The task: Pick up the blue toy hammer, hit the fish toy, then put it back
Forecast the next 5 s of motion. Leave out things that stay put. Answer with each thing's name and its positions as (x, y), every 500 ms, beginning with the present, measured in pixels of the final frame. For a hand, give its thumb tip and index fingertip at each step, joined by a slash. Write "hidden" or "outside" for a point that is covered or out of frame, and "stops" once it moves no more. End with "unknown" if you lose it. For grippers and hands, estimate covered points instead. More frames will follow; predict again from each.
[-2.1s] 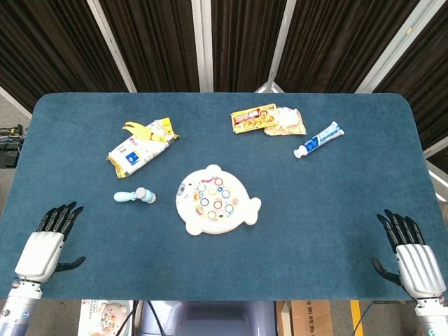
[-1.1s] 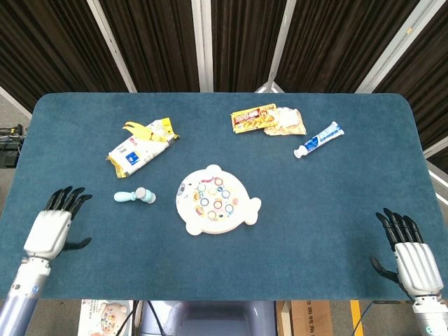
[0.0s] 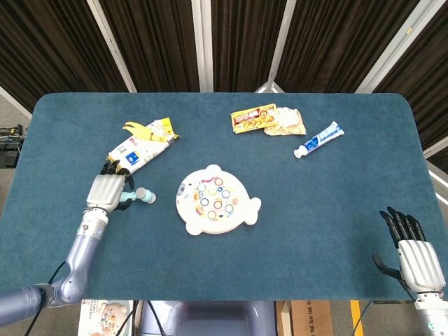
blue toy hammer: (137, 196) (137, 196) (137, 196) (137, 196) (139, 194) (141, 190) (151, 181) (171, 173) (190, 174) (192, 177) (193, 179)
left hand: (131, 200)/(132, 188) (138, 199)/(139, 186) (140, 199)/(141, 187) (141, 199)/(142, 187) (142, 197)/(142, 186) (143, 194)/(142, 184) (153, 186)/(152, 175) (172, 177)/(173, 165) (192, 178)/(194, 165) (194, 181)/(197, 168) (195, 183)/(198, 170)

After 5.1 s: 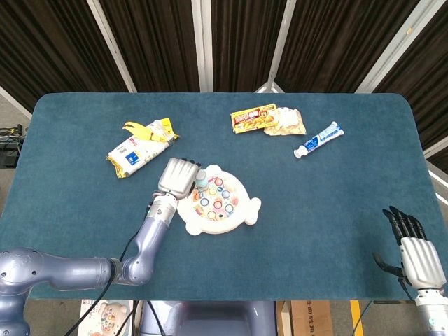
blue toy hammer: (193, 179) (199, 178) (204, 180) (205, 180) (197, 182) (155, 197) (137, 205) (134, 206) (133, 209) (130, 212) (126, 213)
left hand: (195, 183)/(198, 171) (201, 183)/(204, 170) (205, 185)/(209, 172) (206, 186)/(210, 172) (198, 187)/(201, 174) (157, 202)/(158, 189) (139, 211)/(141, 198) (136, 211)/(137, 199) (136, 215)/(137, 201) (133, 218)/(133, 203) (127, 220)/(129, 207)

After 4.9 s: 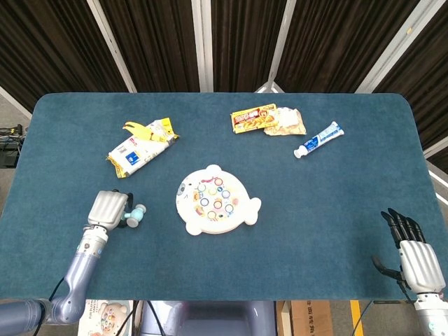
blue toy hammer: (127, 214) (123, 210) (121, 209) (122, 208) (123, 206) (123, 203) (123, 202) (124, 197) (125, 196) (125, 200) (125, 200)
left hand: (127, 220)/(130, 208) (124, 217)/(126, 202) (119, 217)/(124, 199) (118, 214)/(123, 195) (121, 213)/(124, 195) (122, 211)/(124, 196) (122, 207)/(124, 193) (125, 202)/(125, 188) (123, 200)/(124, 189) (128, 206)/(128, 190) (120, 208)/(121, 188)

